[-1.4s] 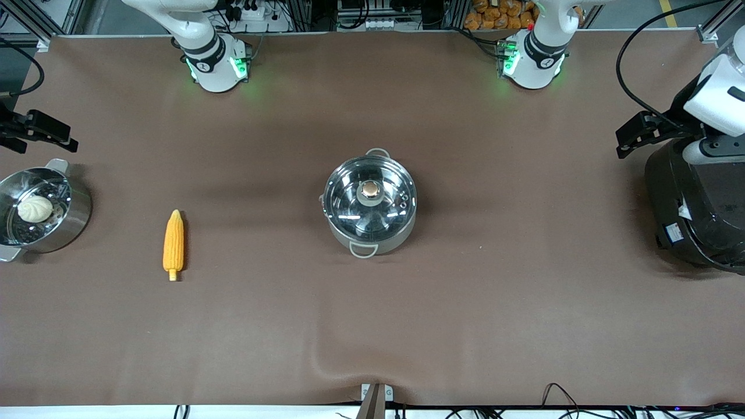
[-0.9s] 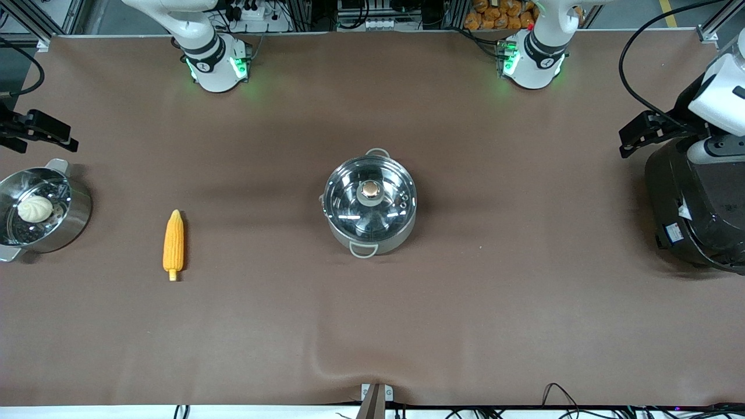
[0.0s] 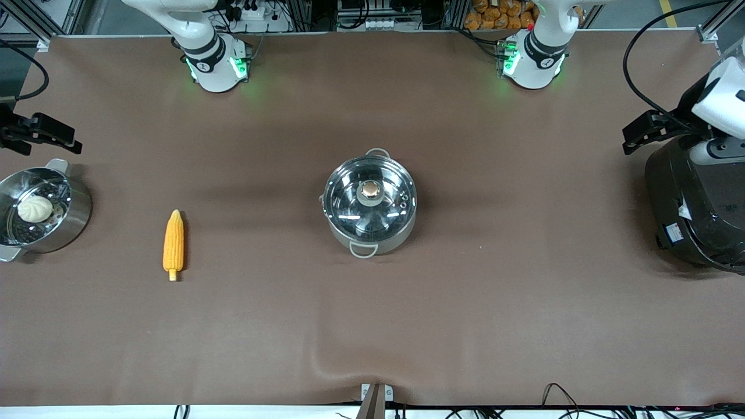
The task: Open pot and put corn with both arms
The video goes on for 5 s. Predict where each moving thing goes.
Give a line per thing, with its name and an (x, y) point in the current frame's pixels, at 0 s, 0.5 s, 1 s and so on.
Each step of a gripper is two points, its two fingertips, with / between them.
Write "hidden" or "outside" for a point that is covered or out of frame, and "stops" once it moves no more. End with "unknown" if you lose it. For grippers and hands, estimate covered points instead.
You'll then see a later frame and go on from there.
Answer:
glass pot lid with knob: (370, 197) (370, 197) (370, 197) (370, 197) (370, 197) (370, 197) (370, 197) (370, 197) (370, 197) (374, 192) (418, 189)
robot's left gripper: (627, 151)/(678, 146) (618, 153)/(667, 150) (593, 153)/(641, 153) (550, 160)/(597, 160) (442, 174)/(484, 170) (367, 185)/(403, 176) (354, 195)/(387, 184) (357, 196)/(386, 186) (360, 194)/(378, 188) (361, 194)/(378, 189) (386, 172)/(405, 165)
robot's right gripper: (31, 150)/(78, 149) (40, 157)/(86, 156) (66, 173)/(107, 172) (108, 187)/(144, 186) (135, 205)/(168, 204) (161, 231)/(193, 228) (150, 238)/(182, 232) (154, 245)/(185, 239) (155, 249)/(185, 244) (163, 250)/(177, 247) (164, 247)/(176, 244)

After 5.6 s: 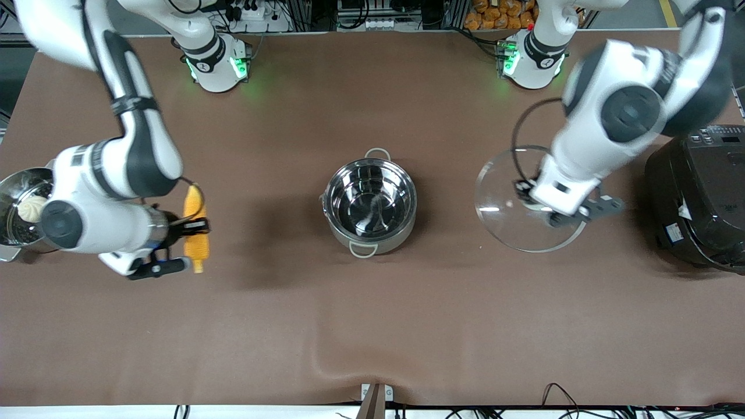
yellow corn cob: (196, 227) (311, 193) (362, 193) (365, 199) stops
glass pot lid with knob: (531, 199) (555, 218) (540, 218) (533, 219) stops
robot's left gripper: (528, 197)/(549, 192) (552, 217)/(570, 213) (536, 215)/(553, 212) (528, 219)/(544, 216) (526, 218)/(541, 215) (524, 221)/(546, 217) (544, 218)/(580, 211) (574, 205)/(616, 197) (593, 187)/(638, 178) (603, 170)/(651, 162) (598, 168)/(647, 160)
robot's right gripper: (194, 231)/(208, 229) (308, 192)/(322, 192) (354, 189)/(368, 189) (357, 201)/(371, 200) (359, 204)/(373, 202) (354, 201)/(385, 196) (323, 212)/(357, 206) (235, 225)/(271, 216) (139, 201)/(178, 189) (46, 154)/(92, 145) (5, 137)/(56, 133)

